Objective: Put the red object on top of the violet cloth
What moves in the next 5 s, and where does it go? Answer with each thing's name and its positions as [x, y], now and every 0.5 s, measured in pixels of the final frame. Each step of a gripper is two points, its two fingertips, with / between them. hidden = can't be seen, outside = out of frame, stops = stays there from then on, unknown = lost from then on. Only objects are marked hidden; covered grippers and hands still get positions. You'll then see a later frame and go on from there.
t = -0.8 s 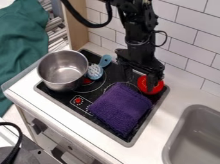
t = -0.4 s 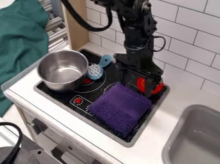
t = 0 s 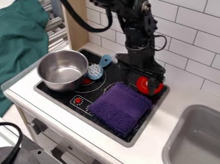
red tomato half: [150, 85] [150, 85] [150, 85] [150, 83] [151, 81] [153, 81] [149, 82] [143, 84] [131, 93] [123, 103] [124, 105]
black robot gripper: [126, 84]/[151, 95] [137, 80]/[160, 92] [147, 76]/[168, 89] [147, 78]/[167, 90] [147, 79]/[165, 91] [148, 79]/[164, 90] [145, 81]/[158, 92] [139, 84]/[153, 94] [126, 91]/[143, 103] [115, 97]/[135, 108] [112, 95]/[135, 107]

